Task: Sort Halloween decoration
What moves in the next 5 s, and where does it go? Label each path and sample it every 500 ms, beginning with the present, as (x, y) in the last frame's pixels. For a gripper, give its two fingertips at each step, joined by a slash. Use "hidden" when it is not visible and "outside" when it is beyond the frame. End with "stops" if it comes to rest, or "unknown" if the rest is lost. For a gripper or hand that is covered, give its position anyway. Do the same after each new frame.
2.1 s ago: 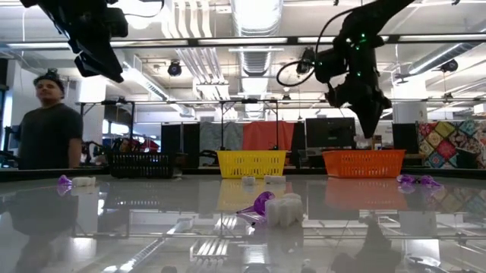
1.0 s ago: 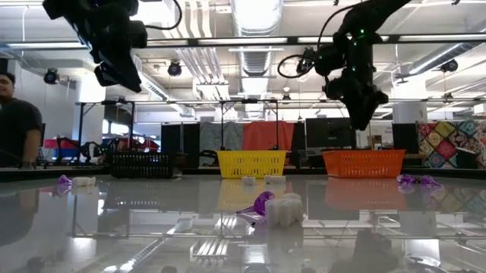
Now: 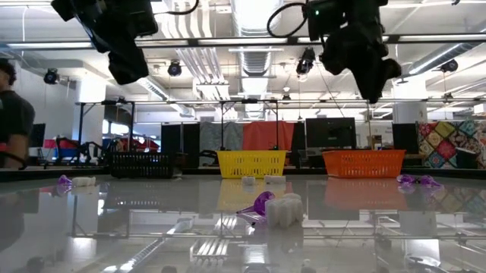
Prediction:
purple plastic ring: (430, 181) (430, 181) (430, 181) (430, 181) (430, 181) (431, 182) (414, 173) (386, 156) (337, 130) (257, 89) (203, 82)
robot's left gripper: (145, 72)/(142, 62) (134, 43)/(128, 29) (129, 34)/(122, 20) (126, 37)/(119, 24) (124, 38)/(117, 25) (126, 41)/(119, 28) (126, 41)/(119, 28) (123, 41)/(116, 29) (116, 42)/(109, 32) (116, 69)/(110, 61) (146, 79)/(145, 73)
robot's right gripper: (367, 96)/(373, 101) (422, 120)/(428, 122) (430, 159)/(437, 159) (424, 169)/(431, 170) (425, 173)/(433, 174) (435, 183)/(443, 184) (441, 187)/(441, 187) (413, 167)/(413, 167) (334, 115)/(334, 115) (258, 90)/(258, 90) (203, 81)/(203, 81)

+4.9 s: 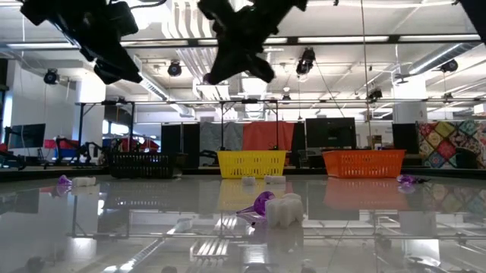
purple plastic ring: (209, 80) (178, 91) (169, 115) hidden hidden hidden hidden hidden hidden hidden hidden
robot's left gripper: (139, 79)/(137, 72) (147, 97)/(149, 92) (145, 93)/(146, 88) (133, 84)/(133, 77) (129, 78)/(128, 70) (98, 67)/(93, 55) (54, 65)/(43, 50) (25, 99)/(9, 86) outside outside outside
robot's right gripper: (211, 82)/(211, 82) (180, 93)/(180, 93) (166, 116)/(167, 116) (169, 124)/(170, 125) (169, 119)/(176, 124) (208, 97)/(214, 102) (226, 53)/(232, 60) (249, 29)/(255, 36) (267, 33)/(273, 39) (273, 35)/(279, 41) (273, 35)/(279, 41)

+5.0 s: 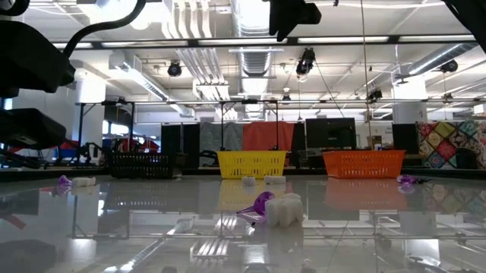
robot's left gripper: outside outside outside outside outside outside outside outside outside (53, 123)/(53, 123) (158, 98)/(158, 98)

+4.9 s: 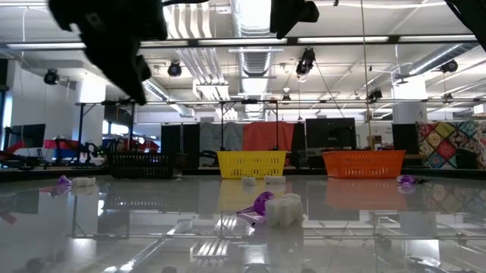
black toy spider: (134, 101) (184, 99) (214, 111) (236, 123) hidden hidden hidden hidden hidden hidden hidden
robot's left gripper: (142, 100)/(142, 100) (197, 97)/(197, 97) (222, 100)/(222, 100) (245, 119)/(245, 119) (242, 125)/(242, 125) (235, 119)/(235, 116) (197, 95)/(196, 90) (163, 63)/(161, 57) (147, 54)/(145, 48) stops
robot's right gripper: (274, 32)/(279, 38) (277, 29)/(283, 34) (279, 34)/(285, 37) (281, 39)/(288, 40) (282, 39)/(288, 40) (284, 44)/(289, 44) (307, 76)/(312, 75) (312, 99)/(316, 99) (274, 106)/(277, 109) (271, 130)/(271, 136) (272, 159)/(273, 162)

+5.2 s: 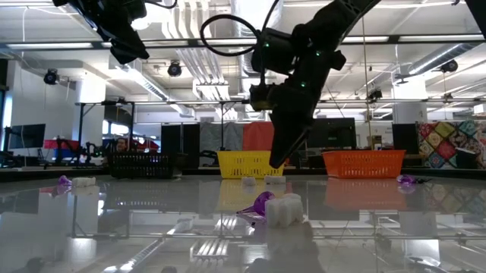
white plastic vampire teeth: (275, 180) (275, 180) (275, 180) (279, 179) (281, 180) (281, 180) (282, 179) (287, 171) (306, 155) (335, 143) (351, 145)
robot's left gripper: (146, 55)/(143, 49) (146, 55)/(143, 49) (147, 55)/(144, 49) (146, 57)/(143, 51) (145, 63)/(143, 58) (145, 63)/(144, 58) (146, 64)/(144, 59) (145, 66)/(143, 61) (145, 66)/(143, 61) (141, 70)/(139, 64) (139, 74)/(138, 69)
robot's right gripper: (273, 161)/(275, 164) (276, 175)/(278, 178) (274, 177)/(276, 179) (284, 175)/(284, 176) (277, 151)/(277, 151) (277, 167)/(280, 170) (285, 198)/(288, 199) (288, 194)/(289, 194) (321, 147)/(322, 147) (343, 135)/(343, 135) (354, 145)/(355, 145)

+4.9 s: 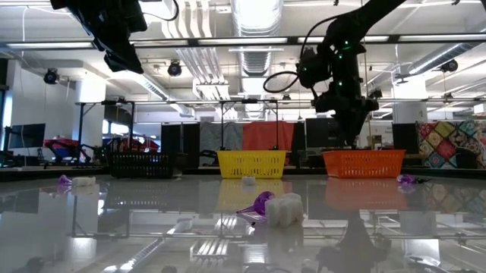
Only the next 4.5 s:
robot's left gripper: (140, 71)/(138, 66) (139, 75)/(138, 70) (125, 80)/(125, 75) (98, 89)/(97, 81) (66, 121)/(63, 114) (87, 128)/(87, 123) (81, 147)/(81, 144) (71, 166)/(69, 165) (67, 180)/(64, 179) (75, 176)/(72, 175)
robot's right gripper: (353, 143)/(354, 143) (354, 146)/(358, 145) (335, 134)/(342, 135) (336, 127)/(343, 129) (338, 119)/(348, 121) (348, 110)/(359, 112) (361, 102)/(374, 105) (370, 97)/(382, 101) (368, 97)/(381, 101) (366, 96)/(379, 101)

